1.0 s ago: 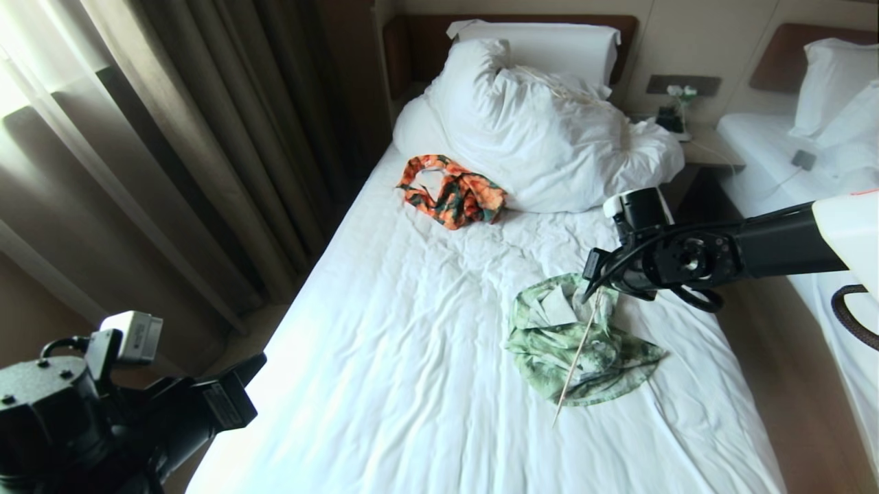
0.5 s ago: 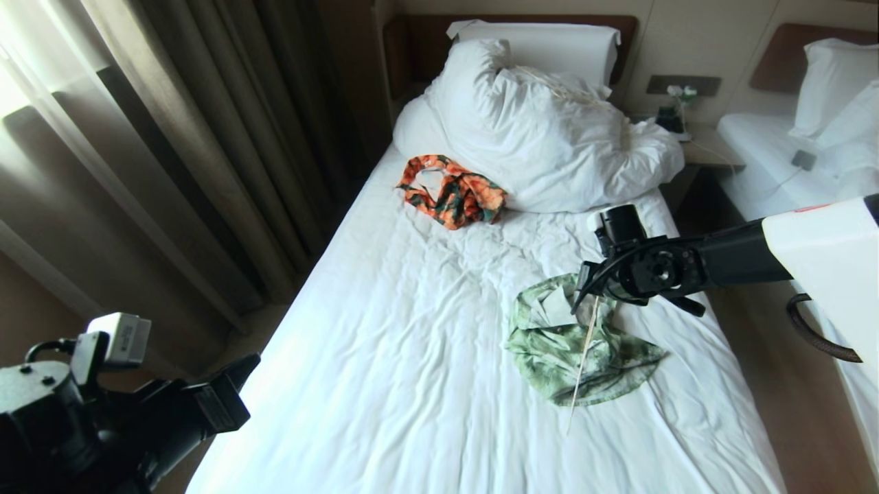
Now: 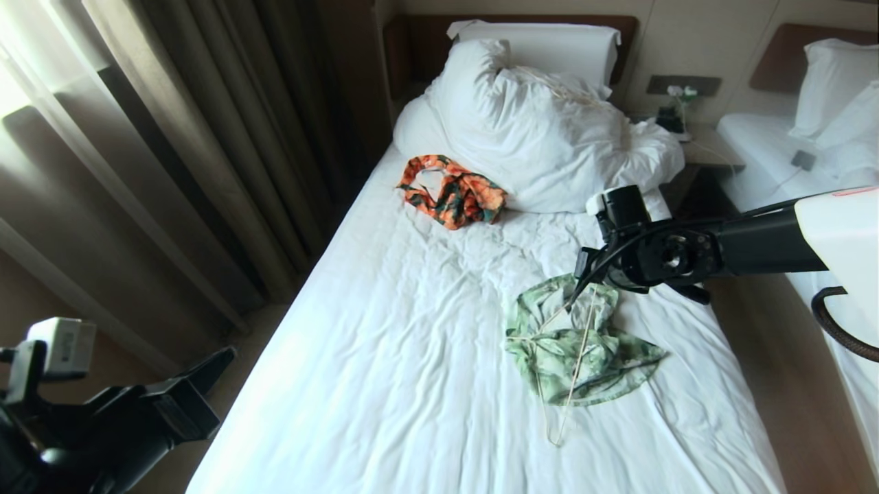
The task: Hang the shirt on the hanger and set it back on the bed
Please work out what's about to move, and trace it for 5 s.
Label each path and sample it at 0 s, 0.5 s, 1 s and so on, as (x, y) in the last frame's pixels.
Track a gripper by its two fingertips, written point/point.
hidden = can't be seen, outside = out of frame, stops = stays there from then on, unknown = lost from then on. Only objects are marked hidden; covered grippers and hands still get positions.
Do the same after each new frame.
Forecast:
robot's left gripper: (226, 355)/(227, 355) (186, 359)/(188, 359) (84, 380)/(85, 379) outside outside outside outside outside outside stops
robot's right gripper: (575, 265)/(612, 274) (615, 277)/(616, 277) (664, 288)/(665, 289) (807, 263)/(809, 263) outside outside outside outside outside outside outside

